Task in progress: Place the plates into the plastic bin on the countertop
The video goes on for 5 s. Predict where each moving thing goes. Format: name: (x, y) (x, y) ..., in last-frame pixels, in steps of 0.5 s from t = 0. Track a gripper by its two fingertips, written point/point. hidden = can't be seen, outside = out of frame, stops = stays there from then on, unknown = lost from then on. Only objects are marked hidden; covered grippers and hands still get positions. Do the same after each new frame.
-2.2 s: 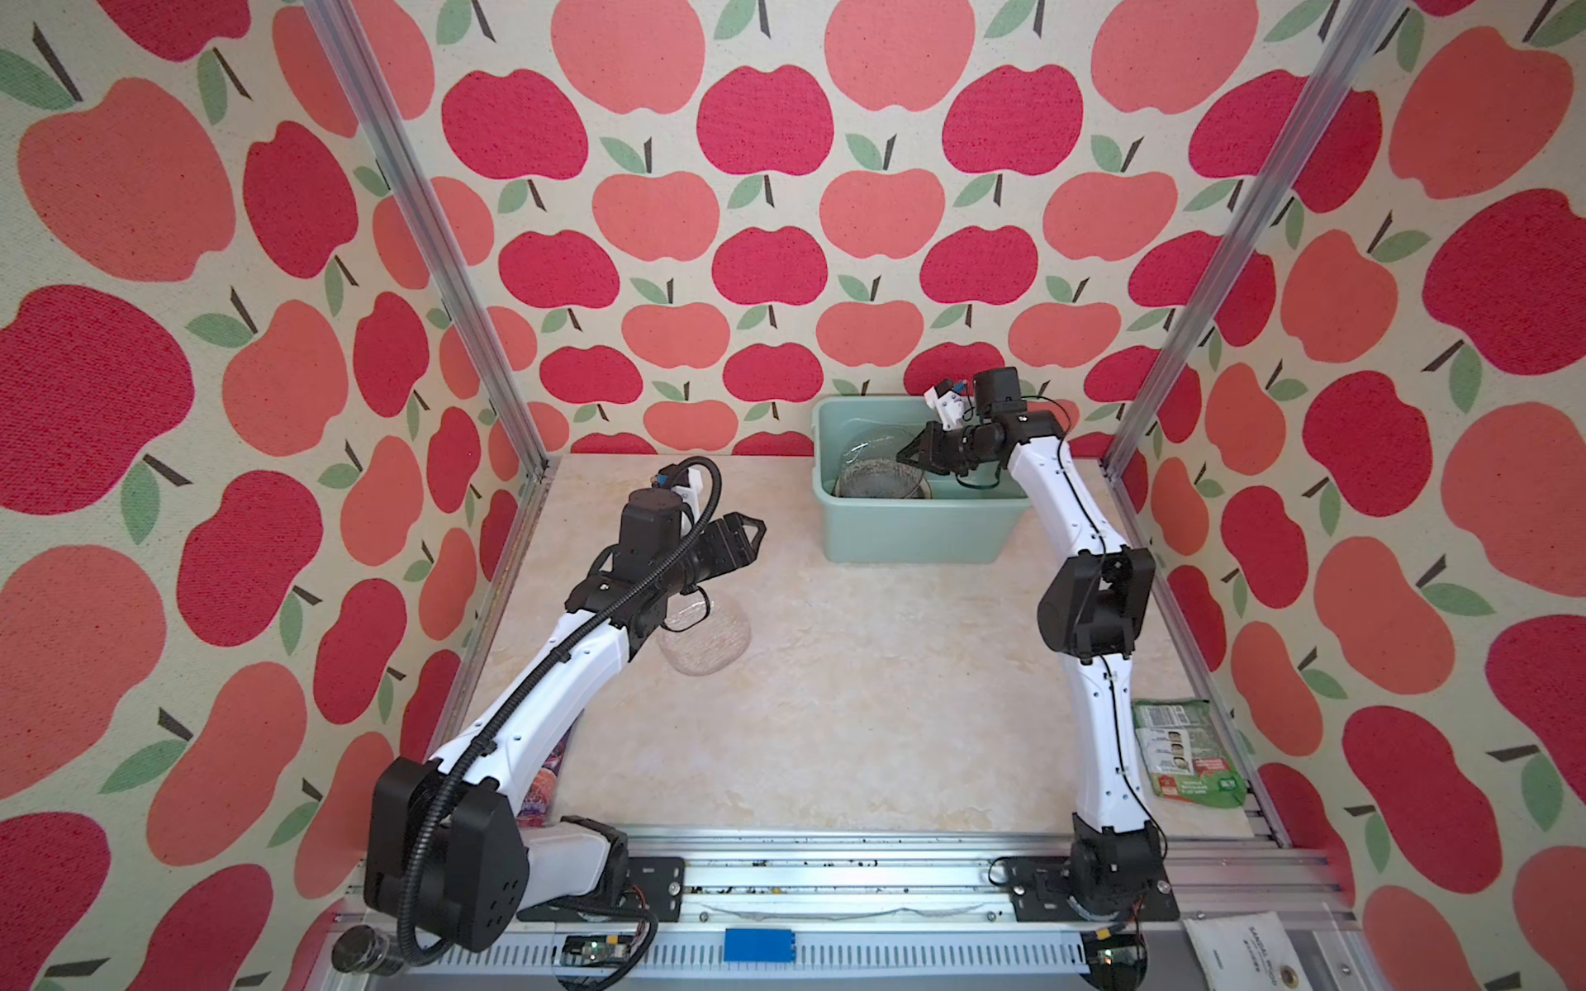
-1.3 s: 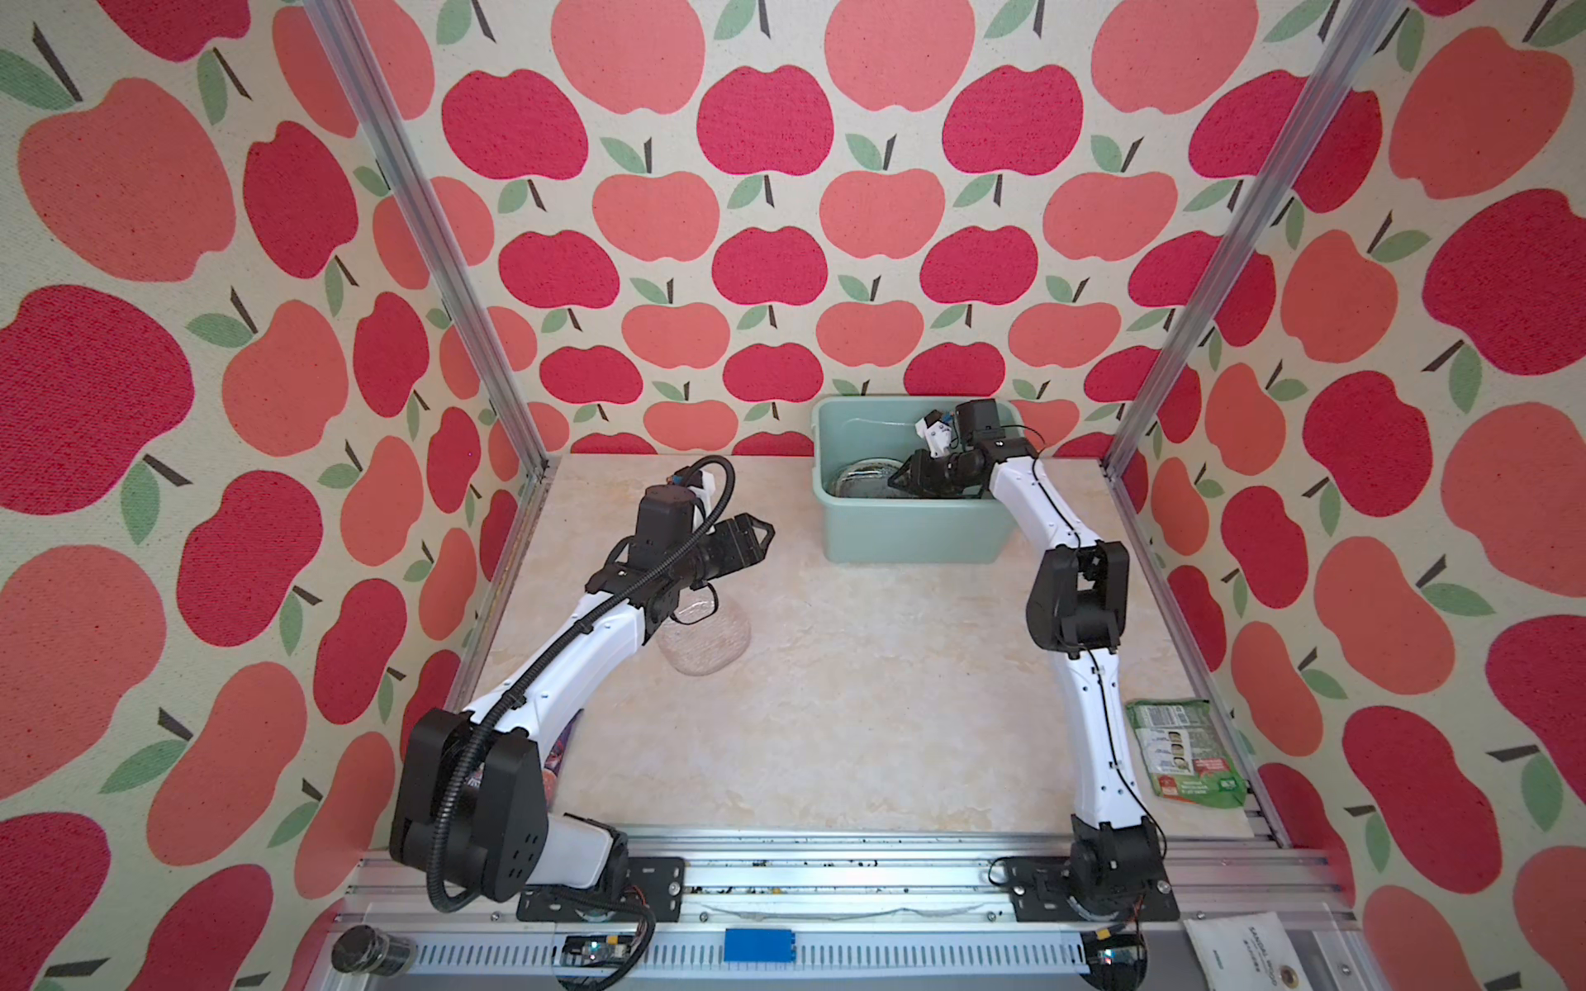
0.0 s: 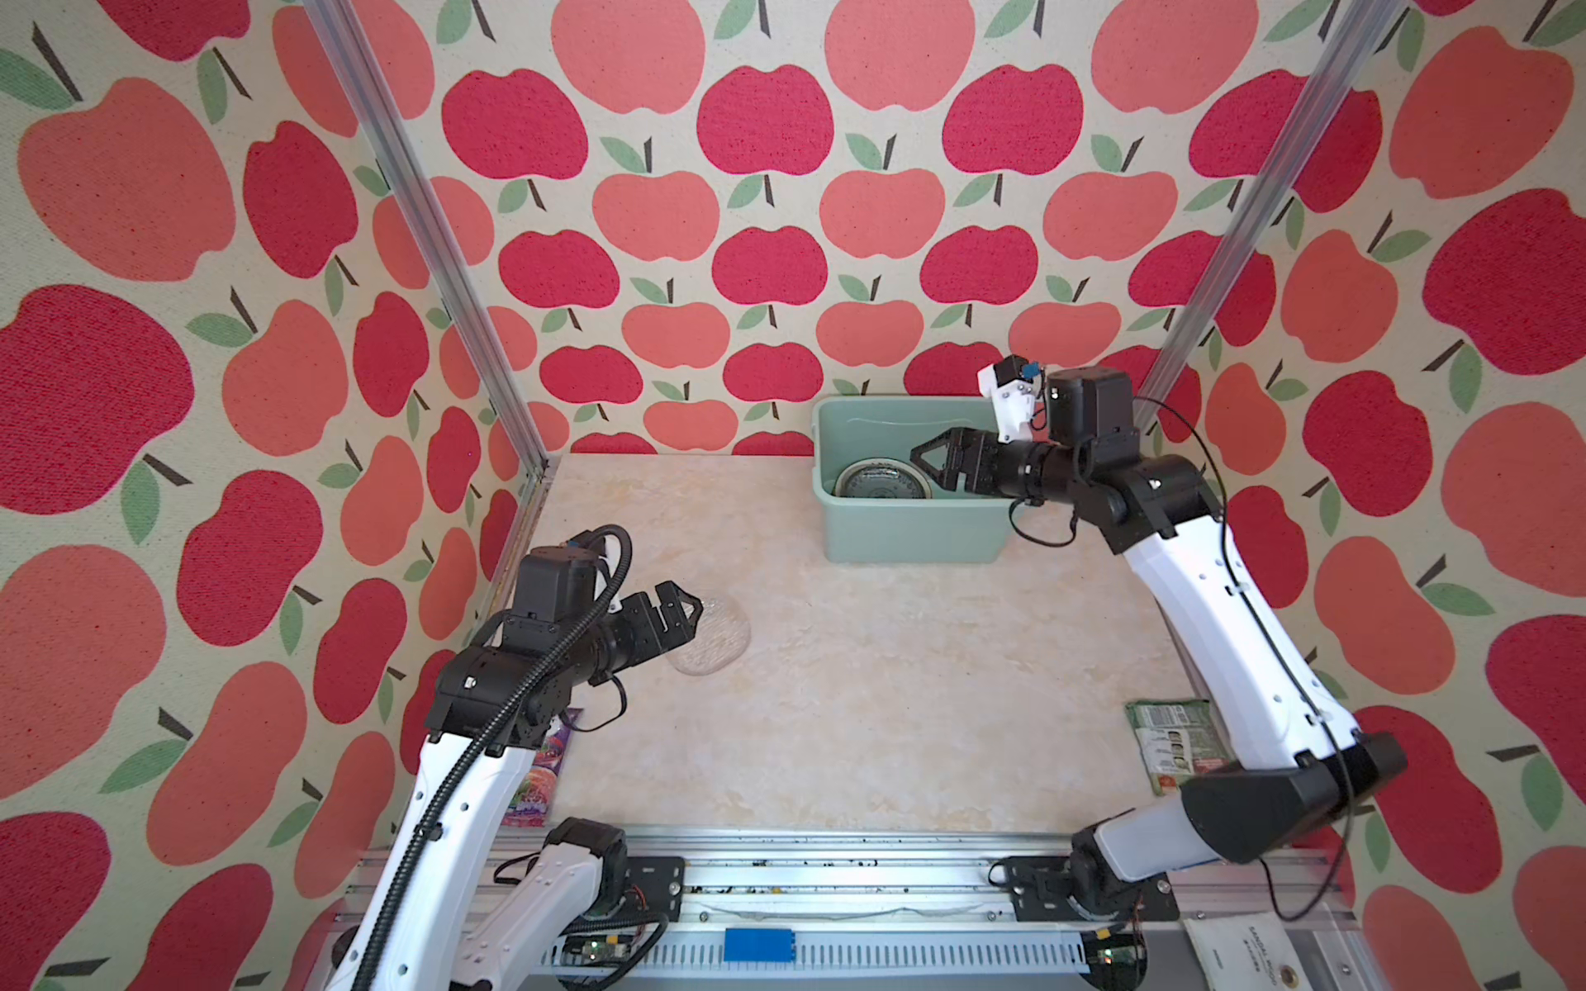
clear glass plate: (706, 637) (706, 637) (706, 637) (706, 637) (706, 637) (706, 637) (706, 637) (708, 638) (724, 639) (748, 638) (773, 637)
robot's left gripper: (640, 633)/(700, 605) (648, 696)/(699, 652) (625, 712)/(669, 659) (627, 706)/(664, 652) (630, 695)/(667, 648) (644, 678)/(666, 647) (665, 663)/(674, 651) (672, 660)/(674, 658) (673, 652)/(675, 650) (698, 649)/(700, 647) (723, 657)/(725, 656)
robot's right gripper: (913, 453)/(954, 460) (872, 616)/(910, 628) (812, 655)/(848, 677) (786, 648)/(821, 668) (758, 635)/(789, 652) (751, 617)/(779, 634) (749, 612)/(775, 631) (745, 611)/(772, 629) (762, 617)/(790, 633) (778, 611)/(805, 619) (784, 624)/(800, 626)

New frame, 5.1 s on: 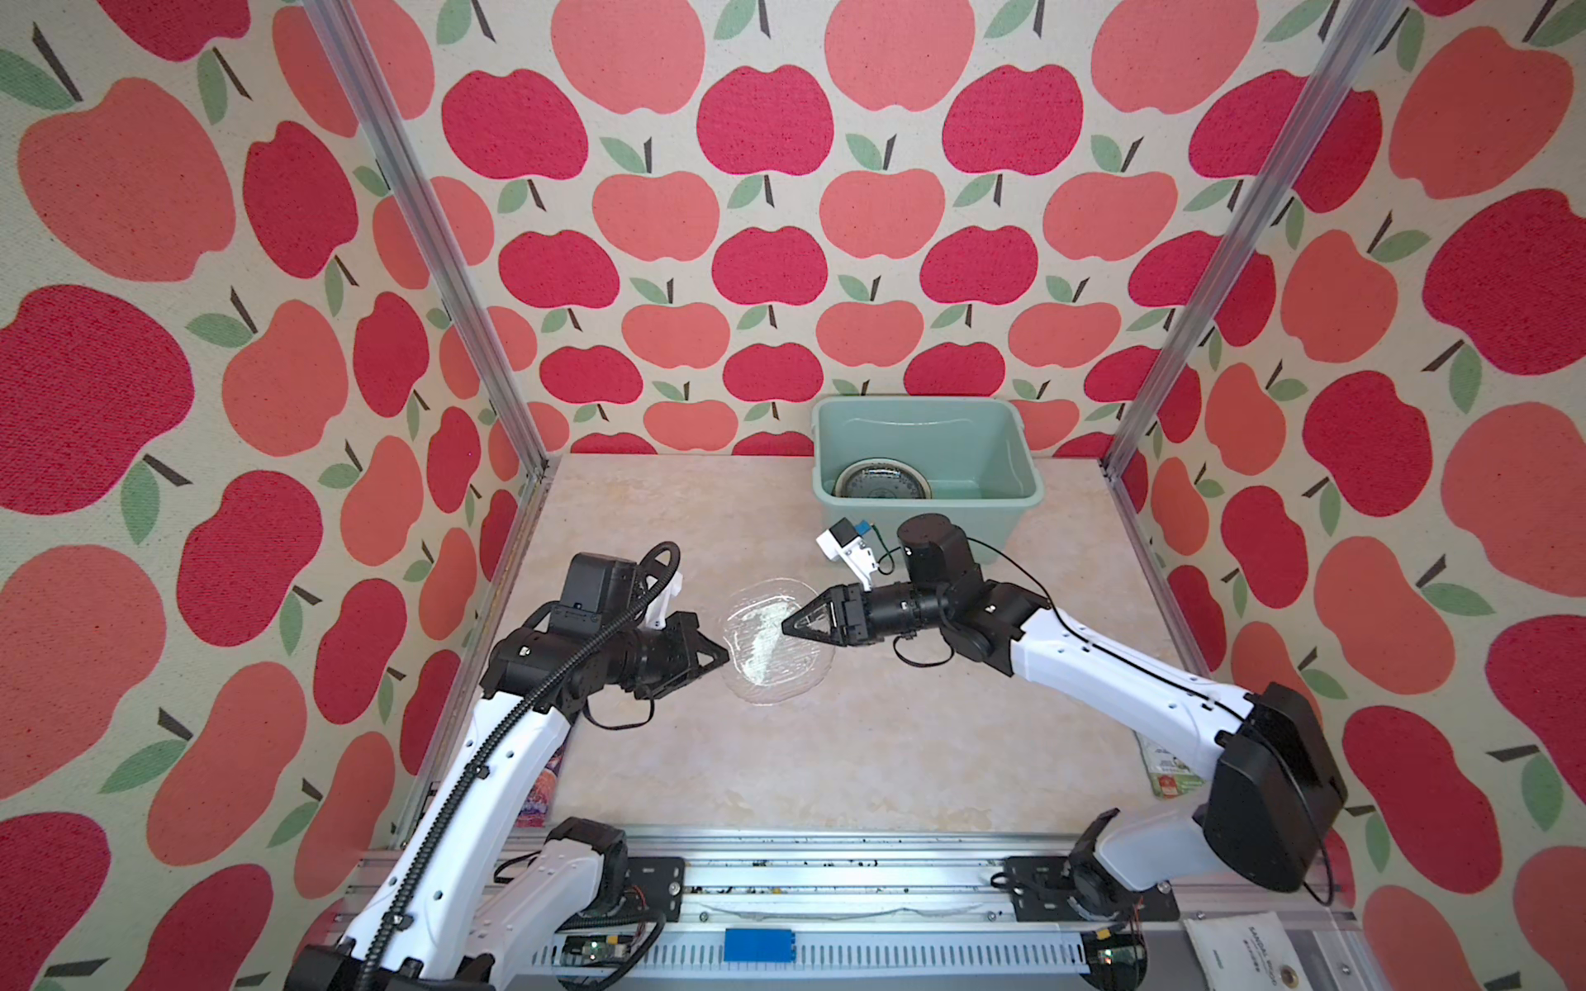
clear glass plate: (778, 637) (786, 619) (794, 601) (860, 477) (886, 445) (879, 469) (875, 480) stops
robot's left gripper: (725, 657)/(727, 656) (734, 651)/(735, 650) (700, 642)/(740, 622) (663, 585)/(717, 567) (688, 555)/(742, 537) (698, 553)/(751, 536) (705, 550)/(755, 532) (703, 554)/(752, 534) (705, 552)/(754, 533) (704, 551)/(753, 532) (682, 552)/(733, 531)
robot's right gripper: (784, 627)/(799, 629) (795, 637)/(798, 638) (801, 623)/(804, 623) (888, 452)/(892, 454) (901, 441)/(905, 442) (889, 463)/(893, 465) (886, 476)/(890, 477) (889, 481)/(899, 484) (891, 487)/(910, 489) (882, 493)/(916, 494) (891, 479)/(942, 475)

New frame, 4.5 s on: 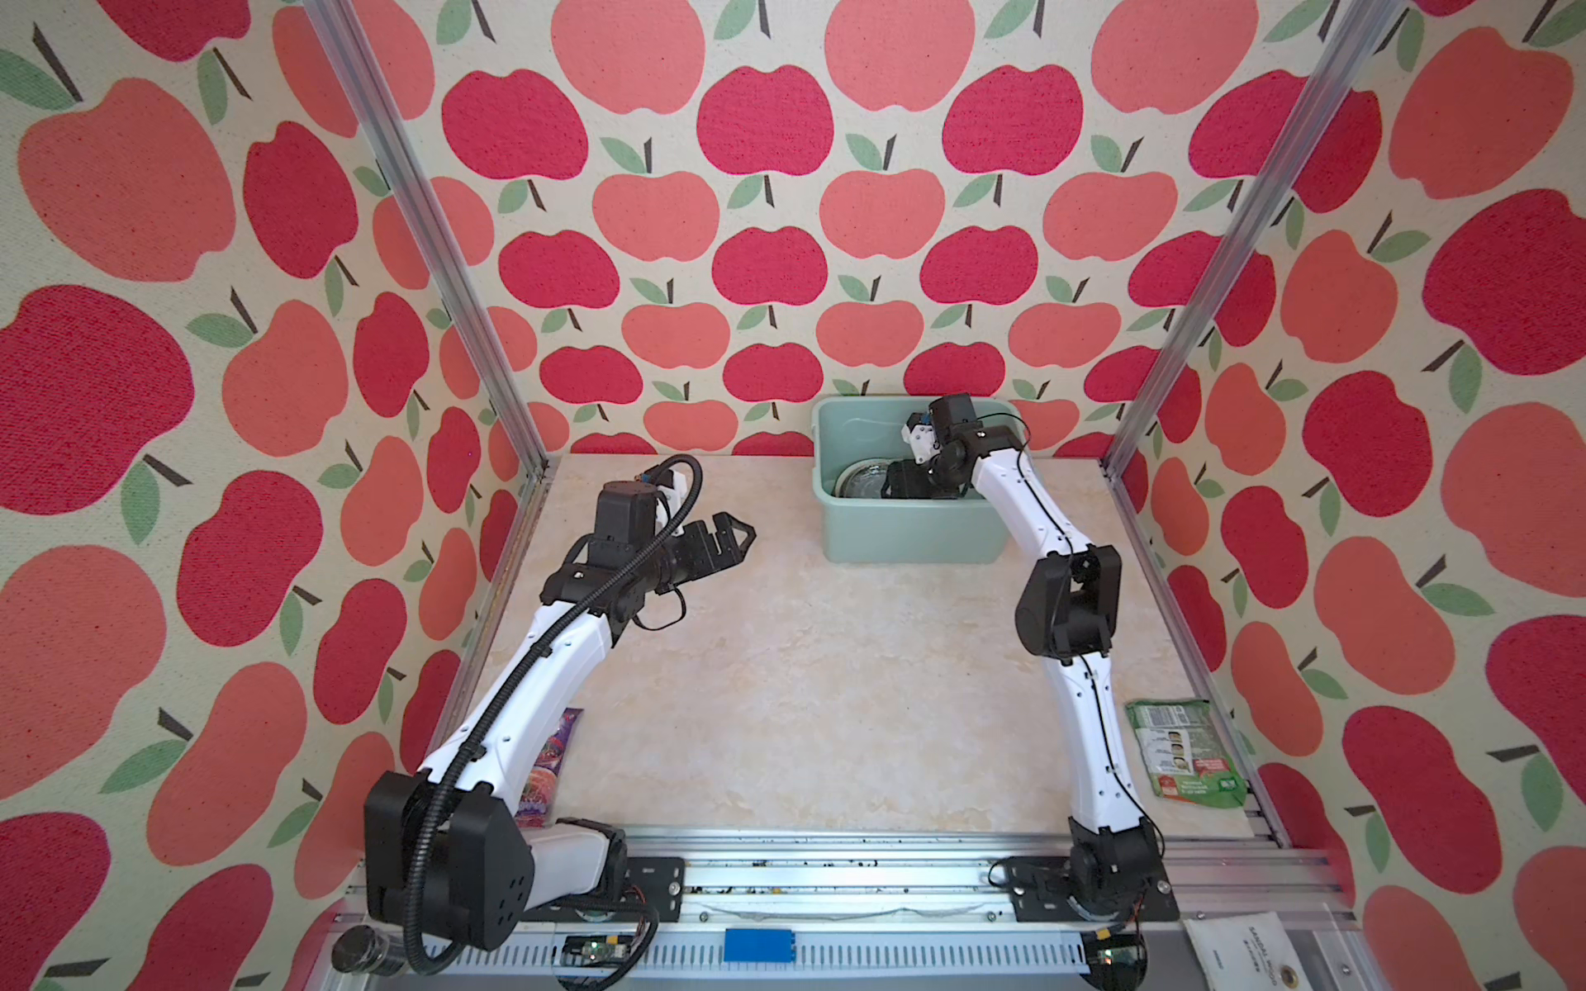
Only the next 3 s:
robot's left gripper: (704, 551)/(753, 532) (681, 552)/(733, 531) (596, 560)/(659, 537) (545, 657)/(613, 625) (547, 657)/(608, 629) (581, 605)/(638, 593) (588, 594)/(646, 588)
robot's right gripper: (882, 494)/(916, 494) (891, 478)/(942, 475) (926, 475)/(983, 469) (958, 609)/(1016, 594) (993, 611)/(1055, 602) (1024, 597)/(1085, 598) (1008, 589)/(1067, 586)

